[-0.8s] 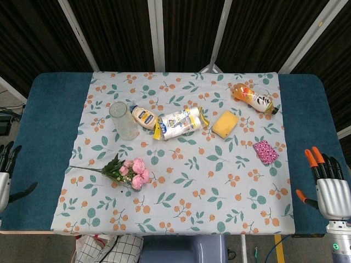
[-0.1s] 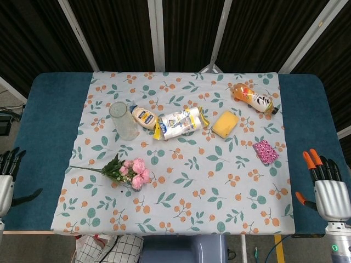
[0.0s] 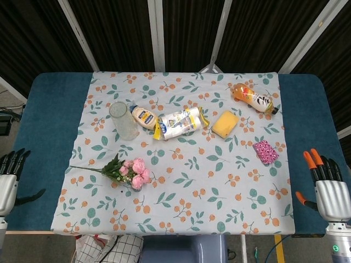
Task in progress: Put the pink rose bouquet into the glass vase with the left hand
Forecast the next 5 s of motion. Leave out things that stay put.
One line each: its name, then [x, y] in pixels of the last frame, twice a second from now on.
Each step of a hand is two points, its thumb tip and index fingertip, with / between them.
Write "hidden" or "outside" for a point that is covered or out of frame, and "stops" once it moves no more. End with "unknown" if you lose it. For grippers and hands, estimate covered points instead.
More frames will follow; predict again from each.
pink rose bouquet: [125, 173] [125, 173] [125, 173] [121, 171] [122, 169] [129, 166] [138, 135] [143, 103] [144, 86] [138, 89] [128, 100]
left hand: [45, 190]/[30, 151] [82, 184]/[80, 147] [112, 185]/[114, 152] [123, 182]/[126, 156] [124, 179]/[128, 156] [126, 179]/[129, 149] [131, 150]/[129, 116] [137, 118]/[132, 86] [138, 100]/[133, 70] [130, 102]/[126, 74] [118, 109]/[116, 83]
right hand: [297, 192]/[305, 152] [300, 192]/[310, 152] [304, 192]/[316, 151] [306, 191]/[320, 150] [307, 192]/[322, 150] [306, 191]/[321, 151] [308, 190]/[322, 151] [310, 190]/[325, 150] [310, 189]/[325, 150] [307, 189]/[322, 150] [305, 189]/[318, 151]

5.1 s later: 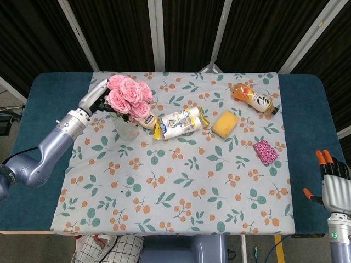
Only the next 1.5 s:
pink rose bouquet: [126, 102] [131, 104] [134, 105] [134, 105]
left hand: [115, 111]/[114, 85] [110, 114]/[113, 80] [69, 129]/[61, 93] [38, 160]/[24, 129]

